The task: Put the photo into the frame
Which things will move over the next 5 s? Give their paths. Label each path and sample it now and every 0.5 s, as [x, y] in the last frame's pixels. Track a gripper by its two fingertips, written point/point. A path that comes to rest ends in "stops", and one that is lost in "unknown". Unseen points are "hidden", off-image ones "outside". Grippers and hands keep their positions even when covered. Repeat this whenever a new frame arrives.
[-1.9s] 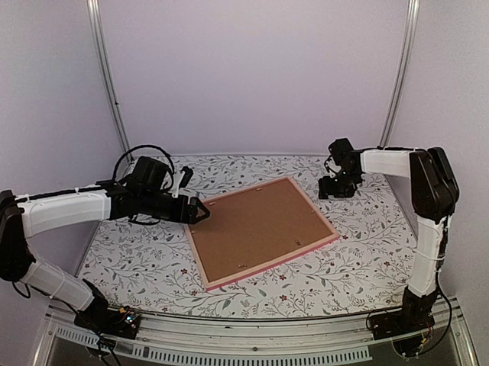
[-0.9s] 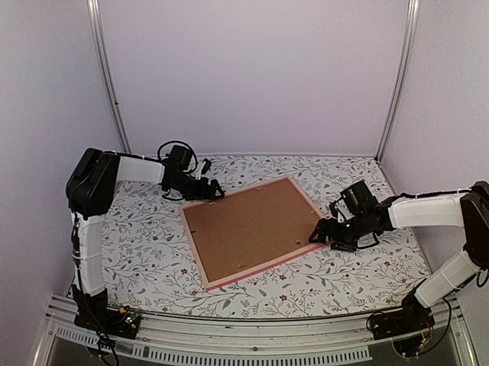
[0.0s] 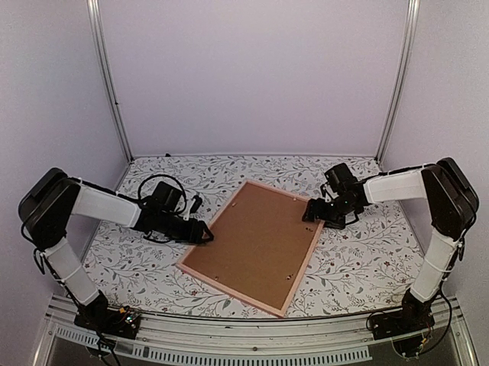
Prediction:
robot's left gripper: [200, 238]/[214, 239] [201, 262]/[218, 265] [192, 219]/[214, 221] [199, 220]/[215, 224] [201, 219]/[212, 222] stops
robot's right gripper: [302, 219]/[323, 225] [284, 206]/[303, 208] [289, 206]/[309, 207] [290, 212]/[310, 213] [288, 212]/[306, 213] stops

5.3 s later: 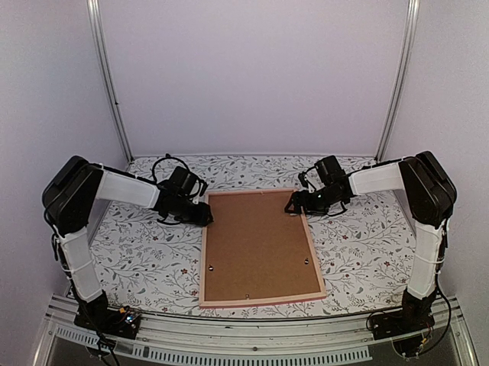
robot's left gripper: [200, 219]/[212, 220] [203, 218]/[210, 220] [201, 220]/[211, 221] [198, 221]/[208, 222] [200, 220]/[207, 220] [200, 218]/[205, 218] [194, 216]/[205, 213] [191, 211]/[208, 208] [190, 212]/[202, 211] [192, 212]/[204, 212] [195, 212]/[206, 212]

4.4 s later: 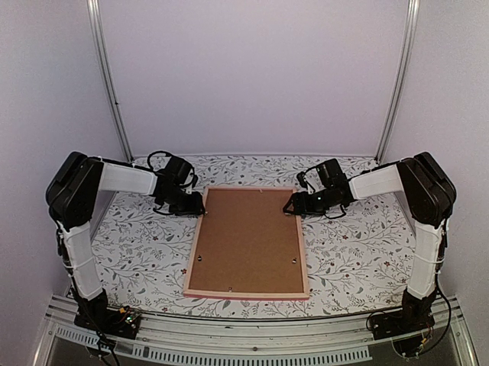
robot's left gripper: [192, 212]/[203, 212] [194, 212]/[206, 213] [197, 211]/[206, 212] [195, 212]/[205, 211] [193, 208]/[203, 206] [194, 208]/[204, 208] [194, 212]/[205, 212] [197, 216]/[209, 216] [198, 212]/[210, 213] [200, 207]/[212, 207] [201, 203]/[213, 203]

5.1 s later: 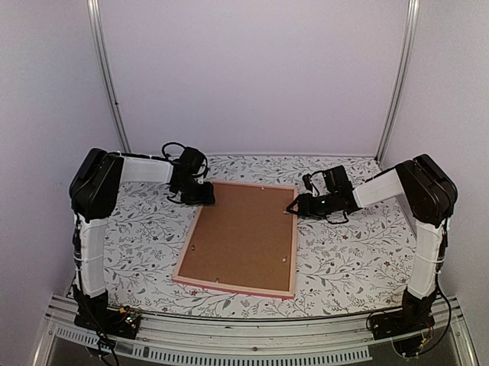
robot's left gripper: [201, 202]/[214, 202] [201, 201]/[210, 200] [201, 201]/[207, 201] [200, 203]/[205, 203] [199, 207]/[205, 206] [195, 208]/[206, 206] [193, 218]/[207, 216] [195, 228]/[208, 227] stops

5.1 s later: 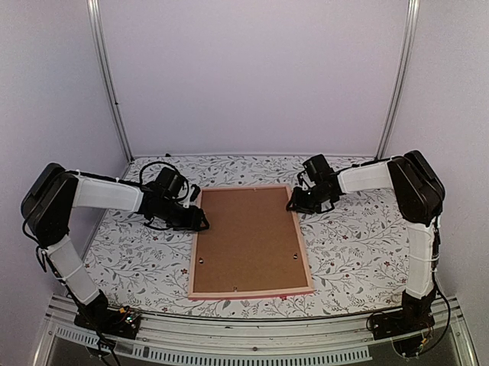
robot's right gripper: [289, 209]/[296, 210] [286, 204]/[295, 209] [287, 203]/[294, 207] [286, 203]/[294, 206] [286, 205]/[294, 206] [287, 206]/[294, 206] [291, 209]/[296, 208] [294, 211]/[300, 210] [295, 211]/[305, 211] stops

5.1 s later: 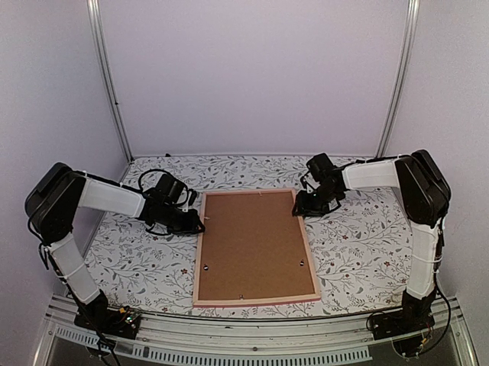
robot's left gripper: [199, 230]/[203, 230] [199, 230]/[203, 230] [199, 230]/[203, 230] [199, 230]/[203, 230] [199, 230]/[203, 230] [199, 230]/[203, 230] [198, 230]/[203, 229] [196, 230]/[205, 229] [192, 223]/[208, 221] [191, 249]/[209, 249] [195, 263]/[210, 265]
robot's right gripper: [294, 214]/[305, 215] [293, 213]/[305, 214] [293, 211]/[303, 213] [294, 211]/[302, 211] [295, 212]/[301, 212] [295, 212]/[301, 211] [297, 210]/[308, 212] [298, 230]/[311, 231] [299, 236]/[309, 237] [300, 228]/[305, 230] [299, 226]/[303, 227]

